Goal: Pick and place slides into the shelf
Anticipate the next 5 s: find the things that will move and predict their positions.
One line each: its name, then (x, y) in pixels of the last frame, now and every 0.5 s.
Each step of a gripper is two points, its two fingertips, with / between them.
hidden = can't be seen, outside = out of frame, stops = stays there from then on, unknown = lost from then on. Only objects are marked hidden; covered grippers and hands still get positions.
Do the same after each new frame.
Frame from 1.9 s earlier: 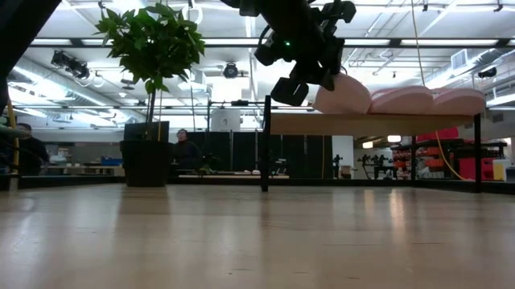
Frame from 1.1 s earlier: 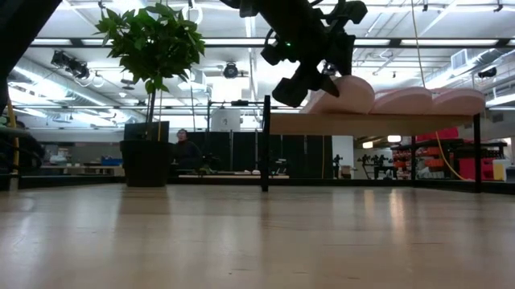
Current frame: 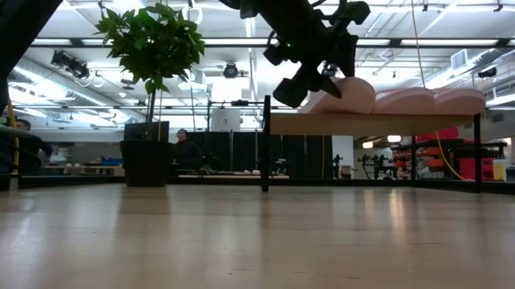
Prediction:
robot's left gripper: (338, 95)/(351, 79) (344, 97)/(357, 81) (341, 99)/(352, 87) (332, 88)/(342, 77) (328, 89)/(337, 79) (328, 89)/(338, 79) (327, 91)/(340, 77) (325, 96)/(345, 76) (327, 100)/(350, 74) (329, 102)/(356, 72) (336, 102)/(364, 70)

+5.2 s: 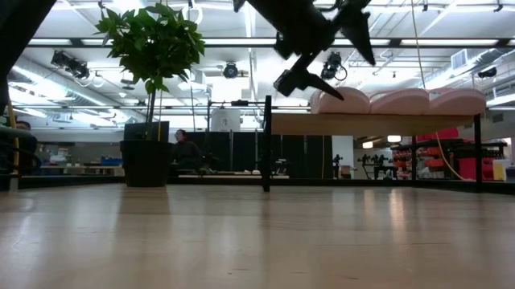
robot's left gripper: (343, 96)/(374, 62) (234, 52)/(279, 22) (140, 35)/(177, 19) (77, 55)/(106, 45) outside outside outside outside outside outside outside
robot's right gripper: outside outside outside outside/(376, 9) outside/(354, 4) stops

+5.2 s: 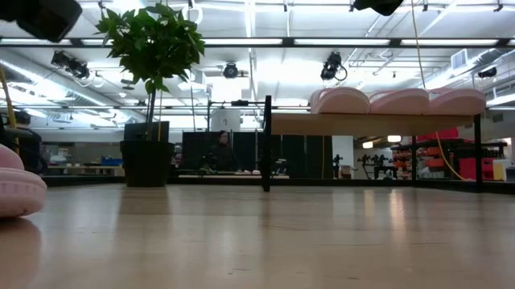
pink slide sandal: (13, 185) (13, 185) (44, 183) (108, 129) (178, 61) (239, 6) (263, 4) (273, 12) (281, 16) (304, 23) (318, 29)
robot's left gripper: outside outside outside outside outside outside outside outside outside (295, 15)/(294, 14) (305, 24)/(305, 24)
robot's right gripper: outside/(357, 5) outside/(357, 5) outside/(357, 5) outside/(368, 13) outside outside outside outside outside/(392, 14) outside/(377, 16) (378, 3)/(376, 19)

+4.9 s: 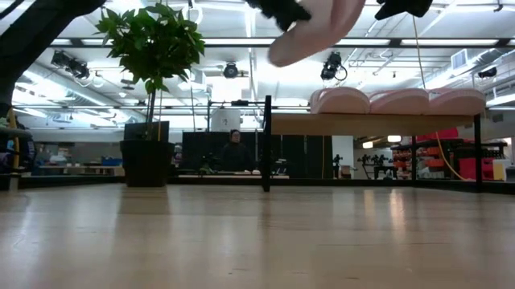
pink slide sandal: (320, 26) (310, 40) (300, 54) (292, 65) (288, 71) (289, 70) (290, 70) (296, 63) (299, 44) (302, 32) (302, 35)
robot's left gripper: (310, 17)/(310, 17) (298, 30)/(298, 29) (281, 43)/(281, 42) (281, 63)/(281, 62) (278, 67)/(277, 67) (277, 67)/(276, 67) (276, 68)/(275, 68) (282, 67)/(281, 67) (291, 31)/(290, 31) (286, 34)/(285, 34) (287, 34)/(286, 34)
robot's right gripper: (378, 2)/(376, 18) (377, 3)/(375, 19) outside/(343, 10) (315, 5)/(322, 22) (314, 6)/(321, 23) (310, 15)/(319, 31) (312, 20)/(321, 35) (330, 28)/(339, 42) (321, 28)/(331, 42) (318, 3)/(323, 26) (315, 1)/(322, 29)

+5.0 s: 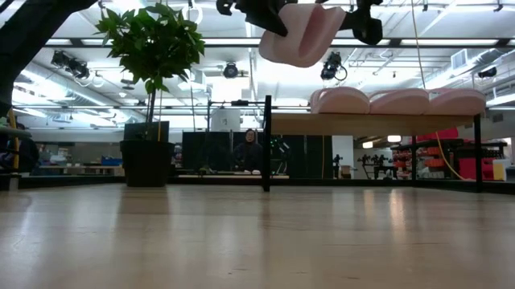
pink slide sandal: (302, 35) (298, 38) (288, 45) (279, 32) (270, 21) (263, 16) (263, 16) (264, 17) (262, 14) (265, 13) (278, 14)
robot's left gripper: (287, 34)/(286, 34) (287, 34)/(286, 34) (276, 47)/(275, 47) (274, 35)/(274, 35) outside outside outside outside outside outside outside
robot's right gripper: (315, 2)/(322, 29) (309, 3)/(315, 30) outside (332, 20)/(315, 3) outside (318, 2)/outside outside outside outside outside (326, 2)/outside

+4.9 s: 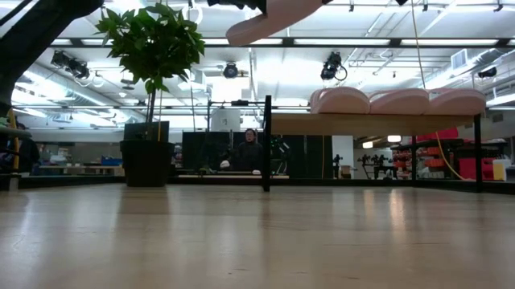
pink slide sandal: (340, 101) (340, 101) (340, 101) (340, 101) (340, 101) (340, 101) (341, 101) (343, 100) (346, 101) (350, 102) (352, 102)
pink slide sandal: (275, 13) (295, 18) (317, 32) (340, 48) (317, 58) (300, 70) (295, 79) (297, 83) (301, 86) (304, 89) (307, 91)
pink slide sandal: (398, 101) (398, 101) (398, 101) (398, 101) (398, 101) (398, 101) (399, 101) (401, 101) (404, 101) (408, 102) (410, 102)
pink slide sandal: (456, 102) (456, 102) (456, 102) (456, 102) (456, 102) (456, 102) (457, 102) (459, 102) (462, 102) (465, 103) (468, 103)
robot's left gripper: outside outside outside outside outside (260, 9)/(263, 8) (259, 10)/(262, 9) (259, 11)/(261, 10) stops
robot's right gripper: (323, 1)/outside (333, 6)/(330, 3) (338, 22)/(337, 20) (338, 23)/(338, 21) (306, 23)/(308, 24) (287, 31)/(290, 32) (279, 50)/(282, 50) (283, 63)/(285, 63) (286, 73)/(288, 73) (286, 79)/(288, 78) (289, 79)/(291, 79)

